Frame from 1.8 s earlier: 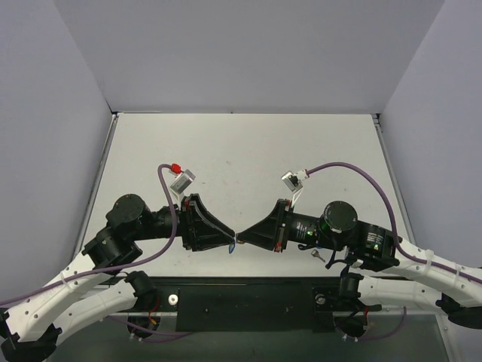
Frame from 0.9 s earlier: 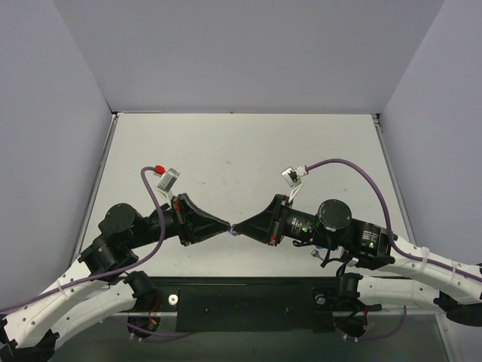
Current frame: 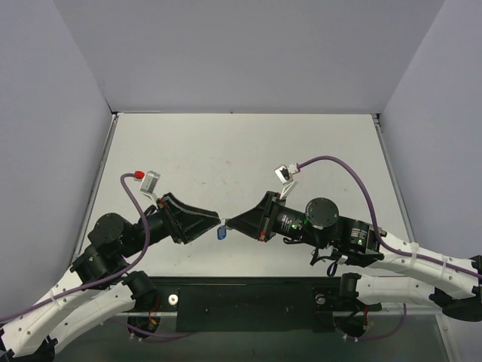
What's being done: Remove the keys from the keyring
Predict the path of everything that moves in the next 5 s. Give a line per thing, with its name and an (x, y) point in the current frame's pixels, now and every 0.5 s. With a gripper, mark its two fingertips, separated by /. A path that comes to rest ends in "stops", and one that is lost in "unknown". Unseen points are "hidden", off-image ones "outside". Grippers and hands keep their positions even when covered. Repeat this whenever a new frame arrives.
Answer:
blue key tag: (221, 232) (221, 237) (223, 241) (222, 242) (224, 242) (222, 244) (224, 244) (223, 241) (227, 243) (227, 238) (227, 230)
thin metal keyring: (223, 222) (224, 228) (224, 234) (224, 236) (224, 234) (224, 234) (224, 235) (225, 235) (225, 235) (225, 229) (223, 222)
small silver key: (230, 224) (230, 231) (229, 235) (229, 237) (230, 236) (230, 235) (230, 235) (230, 235) (230, 235) (230, 230) (228, 222)
robot's left gripper: (217, 213)/(220, 218) (215, 214)/(218, 223) (221, 225)/(223, 233) (221, 225)/(223, 234) (222, 230)/(223, 236) (222, 232)/(223, 236) (222, 231)/(223, 236) (224, 232)/(225, 236) (225, 235)/(225, 235) (225, 229)/(225, 229) (224, 221)/(224, 221)
robot's right gripper: (228, 221)/(229, 221) (227, 228)/(228, 227) (226, 232)/(227, 231) (226, 233)/(227, 233) (227, 232)/(228, 232) (227, 232)/(228, 231) (227, 232)/(228, 231) (227, 232)/(228, 231) (227, 232)/(228, 231) (227, 227)/(228, 227) (226, 220)/(227, 220)

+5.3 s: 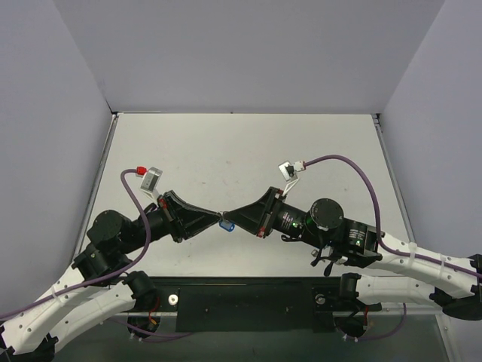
blue key tag: (227, 225) (225, 225) (224, 225) (223, 228) (222, 231) (221, 236) (220, 238) (220, 237) (218, 236) (215, 233) (214, 231)
thin metal keyring: (221, 217) (221, 217) (221, 217) (221, 219) (221, 223) (221, 227) (221, 229) (221, 228) (219, 227) (216, 224) (215, 222)
small silver key: (227, 217) (227, 218) (227, 219) (227, 222) (227, 225) (226, 229) (226, 232) (226, 232) (224, 231) (221, 228) (220, 226)
robot's left gripper: (222, 215)/(222, 215) (221, 212)/(221, 212) (220, 213)/(222, 216) (221, 214)/(223, 219) (220, 217)/(222, 223) (220, 220)/(223, 227) (221, 223)/(222, 226) (221, 225)/(221, 225) (218, 222)/(218, 222) (214, 219)/(214, 219) (212, 216)/(212, 216)
robot's right gripper: (224, 215)/(226, 215) (224, 212)/(225, 212) (223, 216)/(224, 216) (225, 219)/(226, 218) (224, 222)/(225, 222) (224, 227)/(225, 227) (223, 229)/(224, 228) (223, 229)/(224, 229) (221, 228)/(222, 228) (218, 225)/(219, 225) (217, 223)/(218, 223)

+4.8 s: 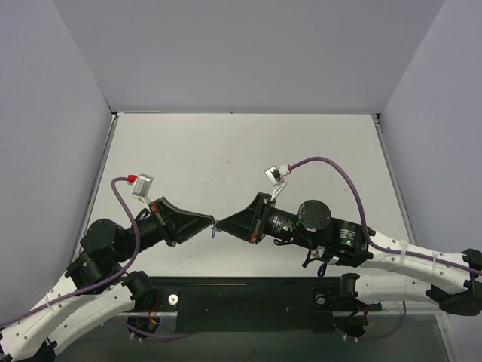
blue key tag: (214, 232) (214, 231) (214, 230) (213, 232) (213, 237) (212, 239) (212, 241) (210, 244) (211, 244) (214, 241) (213, 237)
thin metal keyring: (215, 222) (215, 222) (215, 222) (213, 222) (213, 228) (214, 231) (214, 233) (213, 233) (214, 233) (215, 233) (214, 229)
small silver key: (220, 226) (220, 225) (220, 225) (220, 225) (219, 231) (219, 233) (219, 235) (218, 236) (218, 237) (219, 236) (219, 233)
robot's left gripper: (213, 217)/(213, 217) (212, 215)/(212, 215) (212, 215)/(212, 215) (209, 211)/(210, 213) (205, 211)/(207, 216) (212, 220)/(214, 227) (211, 224)/(214, 232) (213, 227)/(214, 232) (213, 230)/(214, 232) (213, 230)/(213, 230) (214, 224)/(214, 224)
robot's right gripper: (217, 224)/(218, 223) (217, 223)/(218, 222) (217, 223)/(218, 222) (217, 223)/(218, 223) (217, 229)/(218, 228) (216, 232)/(217, 231) (215, 233)/(216, 232) (214, 233)/(215, 233) (215, 234)/(216, 233) (216, 233)/(217, 233) (216, 230)/(218, 230)

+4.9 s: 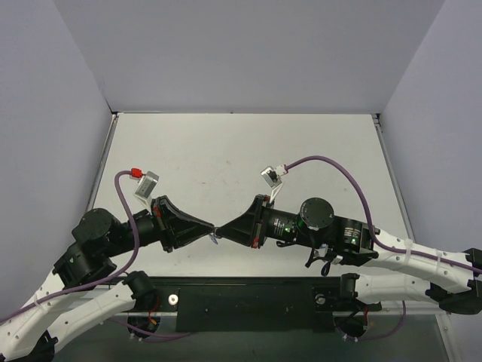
blue key tag: (213, 238) (215, 228) (215, 226) (204, 224) (191, 226) (183, 229) (180, 234) stops
thin metal keyring: (214, 230) (213, 222) (212, 219) (201, 216) (189, 220) (179, 224) (177, 228) stops
small silver key: (219, 233) (219, 232) (219, 232) (238, 228) hidden hidden hidden hidden hidden hidden (238, 219)
robot's left gripper: (214, 226)/(214, 226) (213, 217)/(213, 217) (212, 214)/(212, 214) (202, 212)/(202, 212) (189, 217)/(189, 217) (179, 220)/(179, 220) (178, 227)/(178, 227) stops
robot's right gripper: (216, 231)/(217, 230) (216, 229)/(218, 228) (217, 229)/(218, 228) (236, 225)/(237, 225) (260, 223)/(262, 224) (267, 225)/(270, 225) (262, 229)/(265, 229) (254, 226)/(256, 227) (251, 223)/(253, 223) (250, 220)/(252, 220) (242, 217)/(261, 219)

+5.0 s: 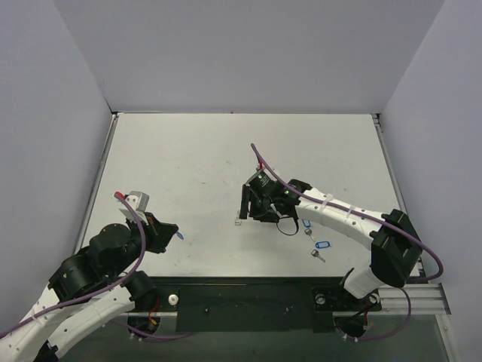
blue key tag: (179, 235) (179, 235) (179, 235) (189, 235) (199, 231) (206, 226) (217, 221) (228, 217) (236, 214) stops
thin metal keyring: (175, 230) (175, 230) (176, 230) (186, 229) (196, 225) (205, 220) (218, 216) (231, 211) (240, 208) stops
robot's left gripper: (176, 226)/(176, 226) (176, 226)/(176, 226) (177, 226)/(177, 226) (187, 226)/(187, 226) (202, 223)/(202, 223) (205, 217)/(205, 217) (206, 206)/(206, 206) (224, 199)/(224, 199) (228, 181)/(246, 182) (199, 191)/(218, 194) (168, 205)/(188, 208)
robot's right gripper: (242, 217)/(261, 219) (245, 220)/(267, 223) (251, 230)/(273, 234) (254, 228)/(276, 233) (261, 228)/(283, 233) (263, 230)/(285, 235) (264, 231)/(286, 235) (268, 226)/(289, 231) (270, 225)/(292, 230) (270, 226)/(292, 231) (282, 211)/(303, 216)

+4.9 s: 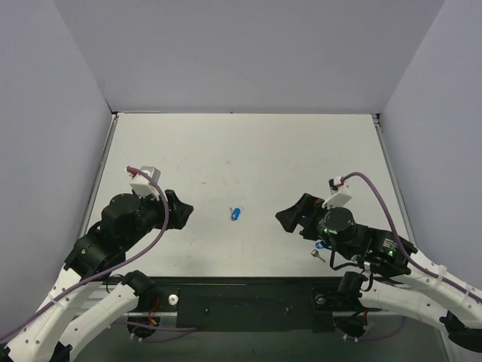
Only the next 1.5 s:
robot's left gripper: (171, 204)/(191, 207) (160, 210)/(181, 213) stops
robot's right gripper: (278, 214)/(299, 219) (301, 204)/(322, 212) (323, 213)/(340, 223) (327, 216)/(344, 226)

